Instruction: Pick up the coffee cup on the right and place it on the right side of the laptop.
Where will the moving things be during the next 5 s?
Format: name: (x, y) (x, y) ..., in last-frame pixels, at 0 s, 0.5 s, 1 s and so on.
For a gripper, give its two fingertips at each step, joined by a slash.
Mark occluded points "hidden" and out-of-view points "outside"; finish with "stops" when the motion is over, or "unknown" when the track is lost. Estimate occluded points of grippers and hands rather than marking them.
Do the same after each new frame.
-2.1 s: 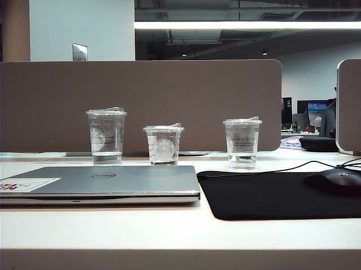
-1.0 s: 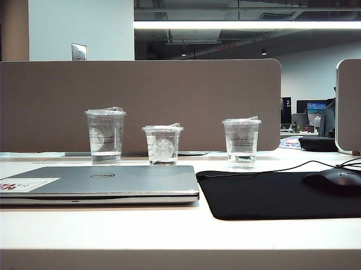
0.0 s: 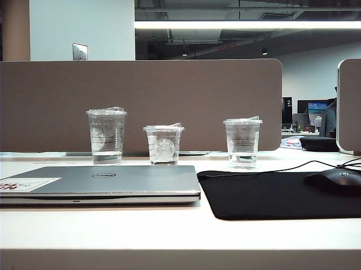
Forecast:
robot's left gripper: outside outside (9, 104)/(9, 104) stops
robot's right gripper: outside outside outside (298, 90)/(340, 100) (254, 128)/(283, 132) (243, 151)/(270, 153) (237, 158)/(262, 159) (231, 158)/(256, 159) (231, 157)/(257, 157) (229, 155)/(253, 157) (229, 156)/(254, 157)

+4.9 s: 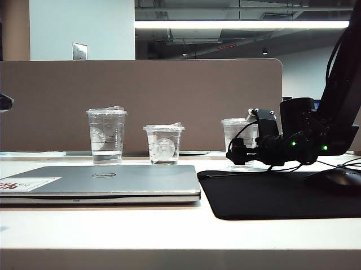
clear plastic lidded coffee cup: (240, 143) (240, 143) (238, 144) (237, 142) (239, 129) (251, 113) (245, 123) (231, 141) (228, 147) (232, 150) (232, 150)
robot's right gripper: (229, 156)/(254, 157) (229, 156)/(252, 157) (231, 156)/(250, 157) (230, 154)/(248, 157) (228, 142)/(246, 145) (242, 126)/(261, 132) (228, 140)/(249, 146) (218, 160)/(240, 164) (217, 163)/(242, 166) (218, 167)/(249, 170) (237, 154)/(272, 159)

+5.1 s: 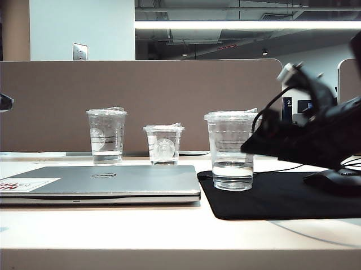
robot's left gripper: (9, 103)/(9, 103) outside outside stops
robot's right gripper: (244, 151)/(280, 158) (288, 105)/(289, 106) (292, 77)/(292, 77) (308, 81)/(308, 81) (308, 81)/(308, 81) (328, 77)/(328, 77) outside outside outside stops

